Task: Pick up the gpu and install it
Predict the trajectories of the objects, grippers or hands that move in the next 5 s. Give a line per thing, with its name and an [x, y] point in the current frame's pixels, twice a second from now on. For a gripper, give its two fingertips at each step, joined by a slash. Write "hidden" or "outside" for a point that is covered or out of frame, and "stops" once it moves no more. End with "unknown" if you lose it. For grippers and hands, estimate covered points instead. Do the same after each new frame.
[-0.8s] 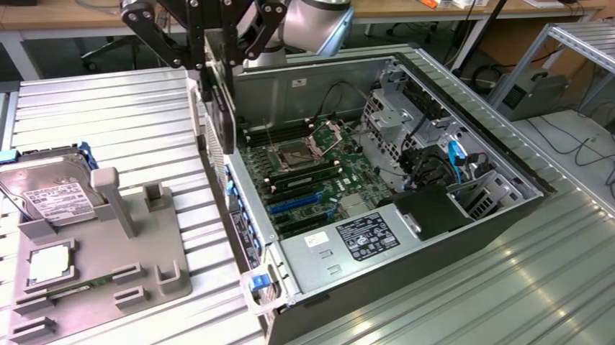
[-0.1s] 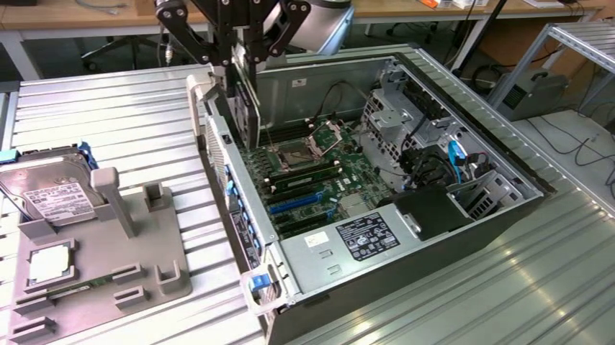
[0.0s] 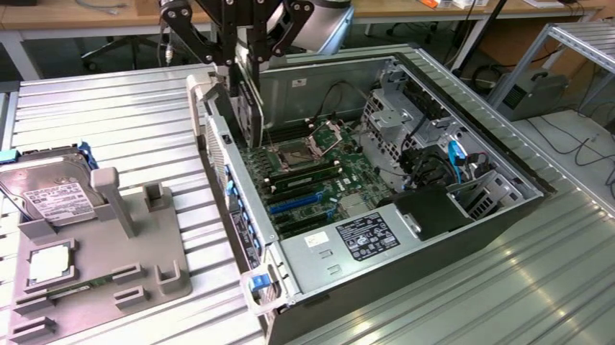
graphics card with fan: [249, 93] [254, 92] [263, 91] [274, 90] [286, 88] [299, 86] [311, 84] [325, 81] [337, 80] [346, 78] [356, 75]
black robot gripper: [235, 96]/[257, 93] [240, 95]/[261, 92] [250, 93]/[271, 91] [262, 92]/[282, 89] [276, 89]/[295, 86] [289, 86]/[307, 84] [302, 84]/[320, 81] [317, 81]/[334, 78] [329, 79]/[346, 76] [339, 77]/[356, 74] [349, 75]/[366, 73]

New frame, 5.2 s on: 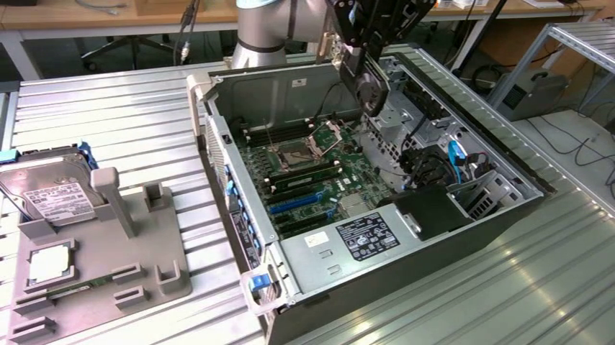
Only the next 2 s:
graphics card with fan: [360, 74] [369, 72] [378, 70] [386, 68] [395, 66]
black robot gripper: [354, 75]/[370, 72] [364, 73]/[380, 70] [374, 71]/[390, 68] [384, 69]/[399, 66] [394, 67]/[409, 65]

